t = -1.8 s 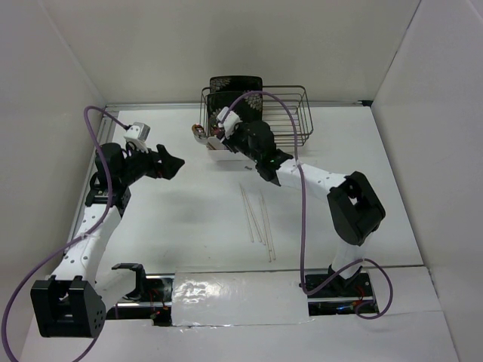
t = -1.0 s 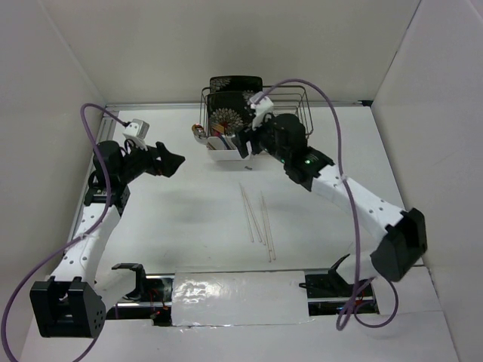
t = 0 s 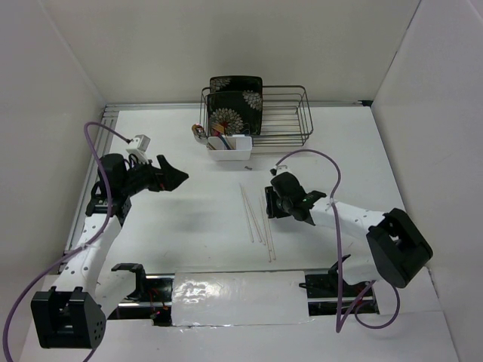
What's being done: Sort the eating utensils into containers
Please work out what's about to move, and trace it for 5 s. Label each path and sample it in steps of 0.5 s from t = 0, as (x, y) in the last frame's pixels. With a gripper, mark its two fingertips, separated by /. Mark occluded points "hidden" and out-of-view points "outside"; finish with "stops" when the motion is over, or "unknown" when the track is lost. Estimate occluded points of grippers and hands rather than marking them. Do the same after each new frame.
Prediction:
white chopstick: (268, 226) (268, 226) (268, 226) (271, 226) (270, 226) (270, 226) (270, 227) (263, 220) (230, 221) (186, 229) (180, 230)
robot's left gripper: (170, 173)/(187, 174) (171, 174)/(188, 174) (170, 173)/(188, 173) (169, 172)/(187, 172) (167, 170)/(185, 171) (167, 171)/(185, 172) (167, 171)/(185, 172) (176, 175)/(192, 177) (217, 182)/(230, 183) (206, 175)/(224, 170) (162, 202)/(180, 190)
robot's right gripper: (268, 211)/(277, 210) (268, 214)/(274, 212) (266, 214)/(271, 213) (268, 209)/(271, 209) (265, 212)/(269, 211) (266, 219)/(272, 218) (269, 220)/(269, 220) (263, 207)/(263, 207) (244, 196)/(244, 196) (238, 189)/(238, 189) (239, 194)/(240, 193)

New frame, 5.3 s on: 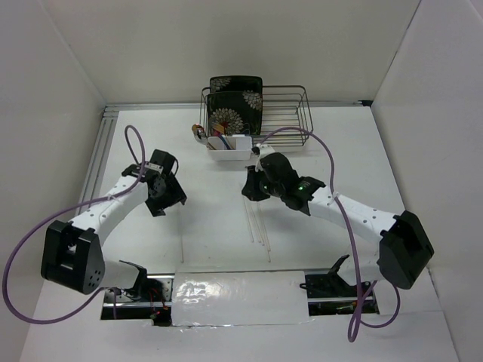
white chopstick: (180, 230) (180, 230) (180, 230) (181, 231) (193, 217) (207, 202) (217, 191) (223, 185) (244, 138) (256, 115) (254, 115)
robot's left gripper: (164, 213)/(182, 203) (170, 229)/(184, 222) (176, 233)/(185, 228) (181, 234)/(182, 234) (190, 220)/(191, 220) (209, 199)/(210, 199) (218, 195)/(218, 195) (222, 192)/(223, 193) (216, 173)/(231, 184) (191, 161)/(208, 165) (185, 164)/(202, 166)
robot's right gripper: (243, 191)/(245, 191) (246, 190)/(249, 189) (247, 192)/(250, 191) (250, 191)/(253, 191) (249, 193)/(253, 192) (226, 162)/(238, 157) (217, 167)/(229, 161) (218, 167)/(226, 163) (231, 129)/(231, 129) (260, 84)/(260, 84) (253, 90)/(253, 90)

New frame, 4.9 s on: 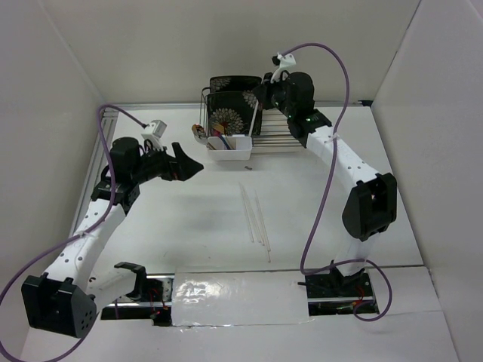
white chopstick: (255, 114) (249, 118) (249, 124) (250, 136) (253, 144) stops
white chopstick: (246, 213) (246, 213) (246, 213) (246, 213) (246, 213) (246, 213) (246, 213) (245, 213) (238, 222) (241, 219) (248, 214)
robot's left gripper: (185, 163)/(202, 165) (185, 167)/(202, 169) (183, 167)/(200, 169) (186, 173)/(202, 175) (207, 190)/(224, 189) (232, 202)/(247, 199) (235, 212)/(247, 210) (238, 212)/(244, 211) (241, 214)/(242, 214) (241, 219)/(241, 219) (250, 209)/(251, 210)
robot's right gripper: (254, 90)/(254, 90) (246, 101)/(246, 101) (246, 112)/(246, 112) (236, 123)/(248, 119) (258, 117)/(283, 113) (278, 178)/(301, 176) (281, 183)/(304, 182) (282, 183)/(305, 182) (278, 185)/(301, 183) (260, 192)/(278, 192) (248, 195)/(265, 195)

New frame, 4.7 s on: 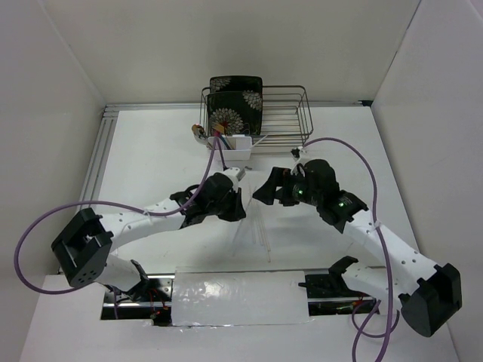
white chopstick: (244, 215) (250, 213) (257, 204) (255, 127) (247, 112) (244, 121) (244, 129) (252, 134) stops
robot's left gripper: (244, 214)/(245, 214) (253, 207)/(253, 207) (256, 206)/(259, 207) (199, 161)/(213, 163) (190, 174)/(203, 173) (182, 173)/(195, 173) (184, 174)/(197, 175) (184, 174)/(197, 176) (212, 192)/(226, 195) (240, 207)/(254, 208) (237, 217)/(248, 218)
robot's right gripper: (254, 194)/(271, 195) (248, 196)/(265, 196) (254, 177)/(254, 177) (253, 96)/(253, 96) (240, 96)/(240, 96) (238, 101)/(238, 101) (233, 106)/(241, 103) (232, 94)/(253, 87) (291, 112)/(316, 111) (290, 186)/(310, 188) (287, 187)/(307, 189)

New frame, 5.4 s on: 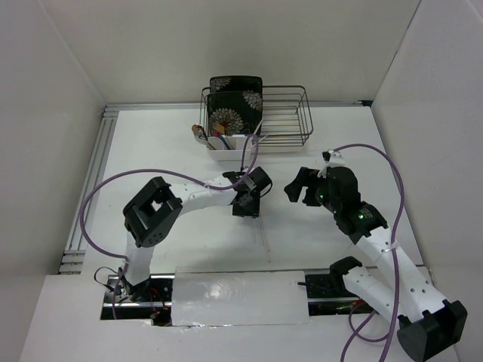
white chopstick: (251, 213) (249, 214) (245, 216) (241, 224) (238, 227) (237, 228) (237, 228) (236, 228) (234, 229) (243, 219) (250, 206)
robot's left gripper: (243, 215)/(254, 216) (244, 215)/(248, 216) (243, 219)/(246, 219) (237, 229)/(237, 229) (242, 217)/(242, 217) (225, 234)/(236, 238) (220, 246)/(227, 249) (219, 252)/(224, 254) (222, 256)/(223, 256) (233, 245)/(234, 245) (244, 238)/(245, 238)
robot's right gripper: (286, 188)/(306, 190) (285, 188)/(305, 190) (281, 190)/(301, 192) (270, 190)/(287, 193) (253, 197)/(270, 199) (258, 193)/(275, 196) (261, 194)/(279, 197) (262, 194)/(280, 197) (260, 197)/(277, 201) (251, 199)/(267, 201) (251, 200)/(253, 200)

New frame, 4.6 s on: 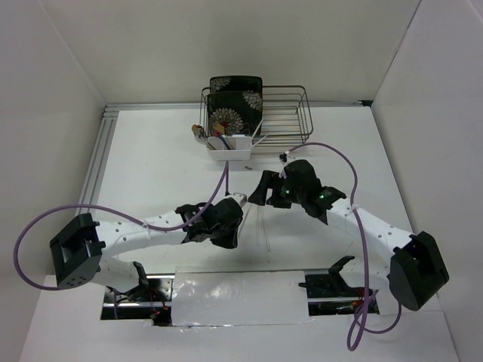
white chopstick: (245, 216) (251, 204) (268, 97) (257, 87) (247, 104) (244, 113) (246, 122) (252, 131) stops
robot's left gripper: (235, 244)/(236, 244) (246, 237)/(247, 237) (215, 210)/(236, 212) (200, 205)/(219, 202) (185, 198)/(201, 192) (182, 199)/(198, 193) (181, 198)/(198, 193) (181, 196)/(198, 194) (210, 202)/(229, 206) (234, 221)/(253, 226) (242, 228)/(259, 232)
robot's right gripper: (249, 199)/(266, 201) (249, 197)/(249, 197) (261, 98)/(261, 98) (247, 99)/(247, 99) (243, 100)/(243, 100) (239, 114)/(239, 114) (237, 119)/(241, 116) (229, 106)/(248, 98) (282, 101)/(308, 102) (299, 164)/(322, 171) (298, 174)/(319, 180)

